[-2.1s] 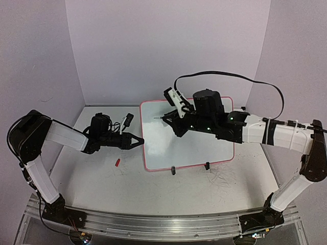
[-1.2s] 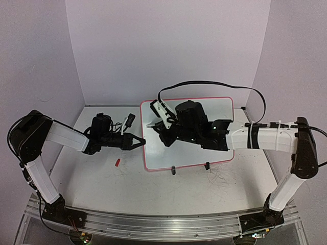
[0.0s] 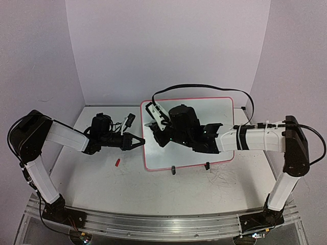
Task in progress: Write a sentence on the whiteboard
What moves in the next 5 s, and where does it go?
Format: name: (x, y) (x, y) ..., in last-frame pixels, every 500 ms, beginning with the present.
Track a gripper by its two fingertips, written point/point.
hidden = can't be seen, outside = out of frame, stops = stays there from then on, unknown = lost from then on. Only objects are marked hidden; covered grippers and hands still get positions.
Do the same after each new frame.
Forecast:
whiteboard marker: (154, 126) (154, 127) (154, 128) (154, 129) (154, 134) (154, 135) (154, 129) stops
right gripper: (149, 127)/(152, 124) (149, 128)/(152, 125) (149, 129)/(151, 125) (149, 130)/(151, 126) (148, 135)/(151, 131) (148, 136)/(151, 132) (149, 130)/(152, 126) stops

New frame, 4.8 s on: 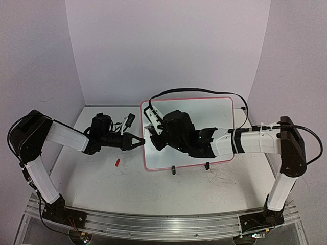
right gripper: (148, 130)/(151, 126) (149, 130)/(151, 126) (149, 133)/(152, 129) (150, 135)/(153, 132) (150, 136)/(153, 133) (151, 136)/(153, 132) (151, 133)/(154, 130) stops

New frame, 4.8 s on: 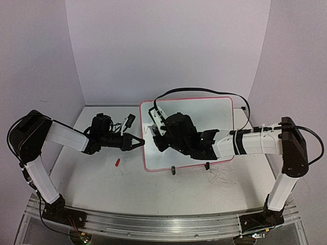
whiteboard marker: (156, 129) (157, 133) (157, 137) (157, 137) (159, 134) (160, 132) (161, 130) (161, 133) stops
right gripper: (152, 130)/(154, 126) (152, 134)/(155, 130) (152, 137)/(155, 134) (152, 137)/(155, 134) (154, 135)/(157, 132) (156, 132)/(159, 129) (156, 131)/(159, 128) (156, 133)/(159, 130) stops

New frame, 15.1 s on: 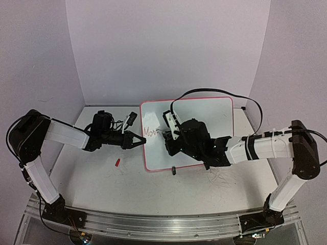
whiteboard marker: (167, 133) (167, 135) (167, 136) (169, 136) (173, 134) (177, 132) (181, 130) (185, 128) (184, 128) (181, 129) (179, 131)
left gripper: (146, 139)/(146, 141) (146, 139)/(146, 142) (146, 139)/(146, 142) (145, 138)/(145, 141) (143, 133)/(143, 136) (140, 128)/(140, 131) (137, 123)/(137, 126) (135, 118)/(135, 122) (134, 116)/(134, 119) (135, 114)/(135, 117) (136, 112)/(136, 115)
right gripper: (162, 134)/(166, 131) (162, 136)/(166, 133) (162, 137)/(166, 134) (164, 137)/(167, 134) (168, 134)/(171, 131) (172, 132)/(175, 129) (176, 130)/(179, 127) (180, 127)/(184, 124) (180, 128)/(183, 124) (177, 129)/(180, 126) (174, 130)/(178, 127)

